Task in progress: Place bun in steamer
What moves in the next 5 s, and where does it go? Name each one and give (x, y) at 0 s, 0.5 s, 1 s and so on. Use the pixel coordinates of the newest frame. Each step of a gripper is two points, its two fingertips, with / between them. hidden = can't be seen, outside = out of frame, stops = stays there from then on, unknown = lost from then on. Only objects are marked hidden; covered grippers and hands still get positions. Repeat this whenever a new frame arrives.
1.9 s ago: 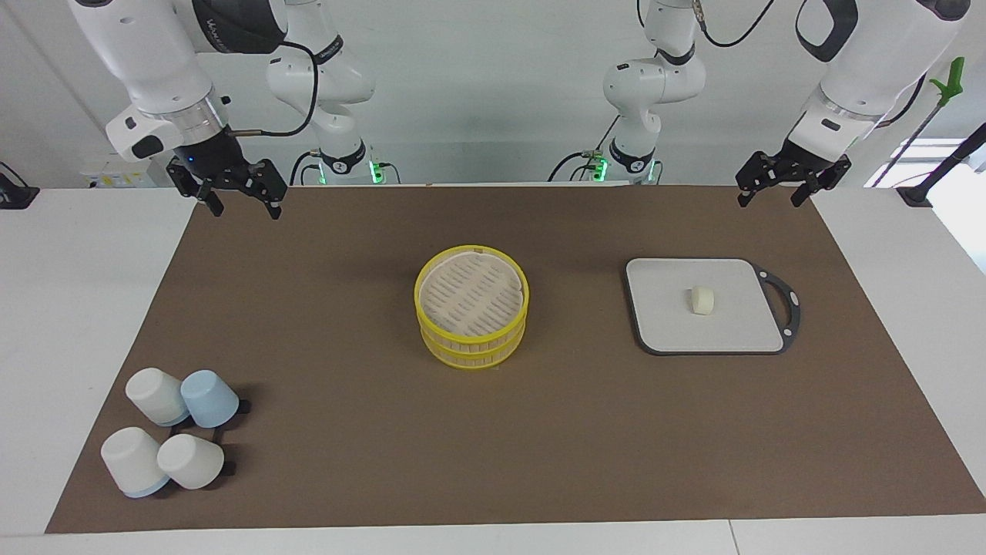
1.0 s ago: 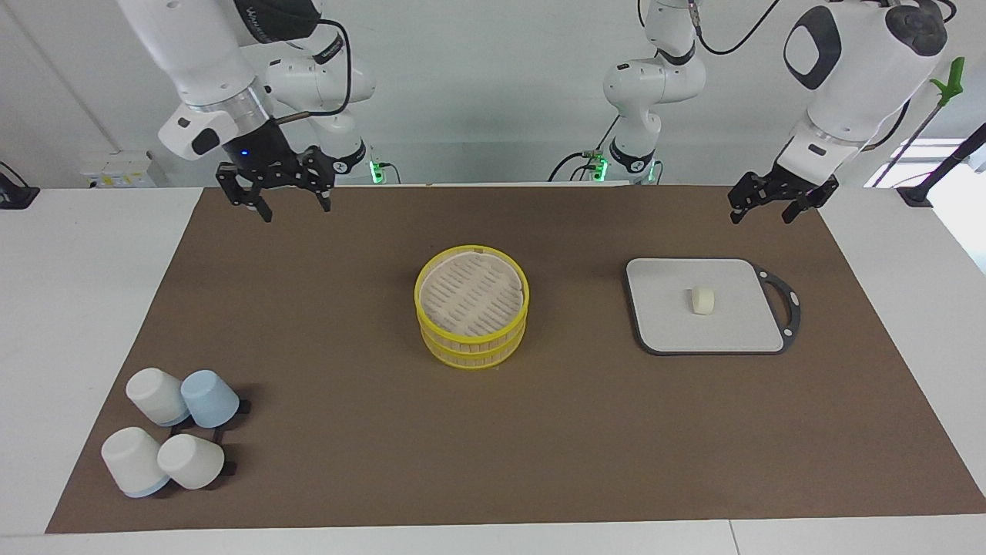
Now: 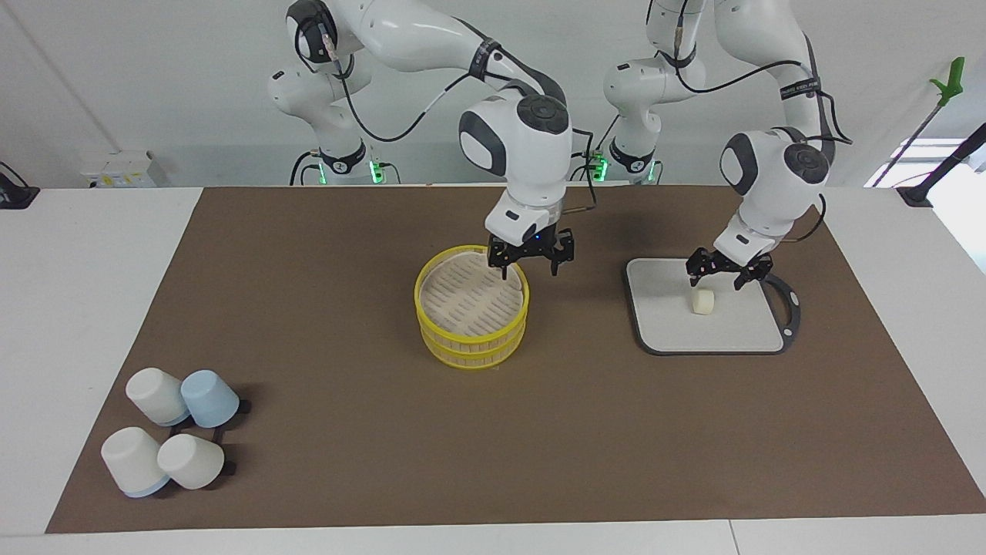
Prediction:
yellow-rimmed bamboo steamer lid: (471, 299) (471, 299) (471, 299) (473, 299) (458, 290) (367, 300) (279, 321) (247, 335) (255, 333) (288, 322) (330, 308)
small white bun: (701, 301) (701, 301) (701, 301) (702, 301) (711, 297) (651, 285) (564, 282) (500, 298) (482, 315) stops
robot's left gripper: (695, 284)/(736, 286) (689, 293)/(730, 299) (685, 297)/(724, 304) (695, 302)/(710, 305) (702, 299)/(715, 301) (661, 284)/(675, 284) (537, 279)/(551, 277) (481, 304)/(494, 303) (475, 316)/(491, 315) (465, 314)/(507, 310) (554, 281)/(601, 273)
robot's right gripper: (503, 277)/(549, 274) (512, 295)/(555, 292) (516, 296)/(540, 294) (523, 296)/(527, 295) (516, 287)/(520, 287) (436, 285)/(440, 284) (342, 301)/(347, 299) (310, 311)/(314, 310) (318, 307)/(322, 305) (328, 305)/(332, 303) (383, 291)/(388, 290)

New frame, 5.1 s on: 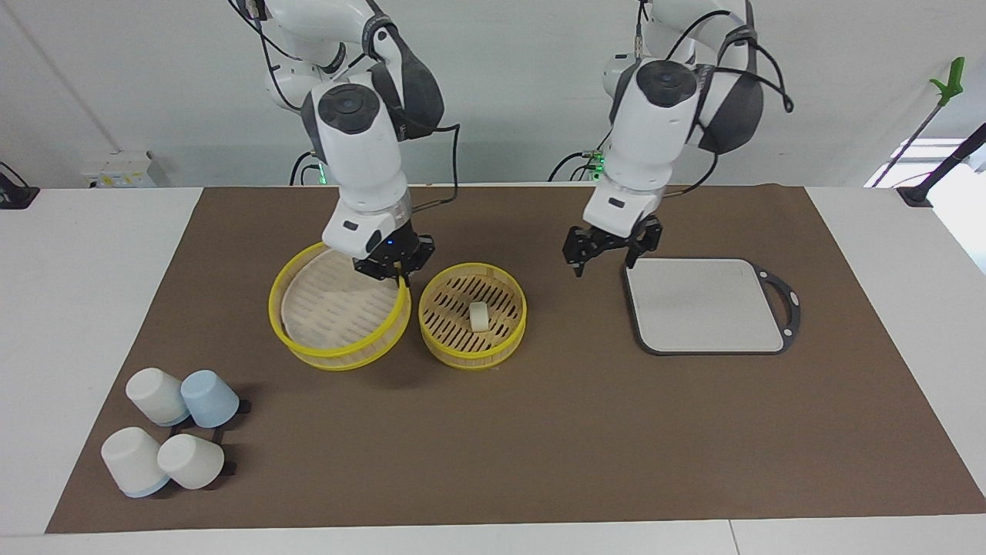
yellow-rimmed bamboo steamer lid: (339, 305) (435, 295) (471, 305) stops
robot's left gripper: (583, 274)/(630, 266) (724, 241)/(774, 234) (729, 234)/(777, 228) (722, 230)/(769, 224) stops
robot's right gripper: (403, 285)/(407, 284) (497, 287)/(501, 287) (530, 294)/(534, 293) (521, 298)/(525, 298) (520, 297)/(524, 296) (525, 294)/(528, 294) (526, 296)/(530, 296) (523, 295)/(527, 295) (522, 291)/(526, 290) (522, 293)/(526, 293) (513, 291)/(535, 289)

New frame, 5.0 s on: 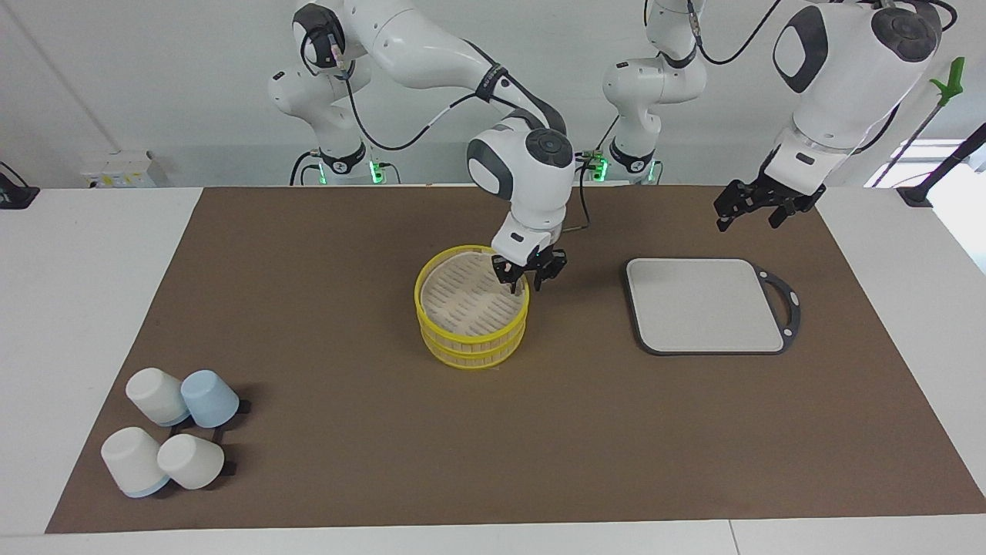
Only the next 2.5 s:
robot's right gripper: (514, 292)/(534, 290) (483, 293)/(529, 291) (364, 276)/(417, 278) (289, 233)/(344, 234) (269, 220)/(322, 224) (266, 226)/(318, 229)

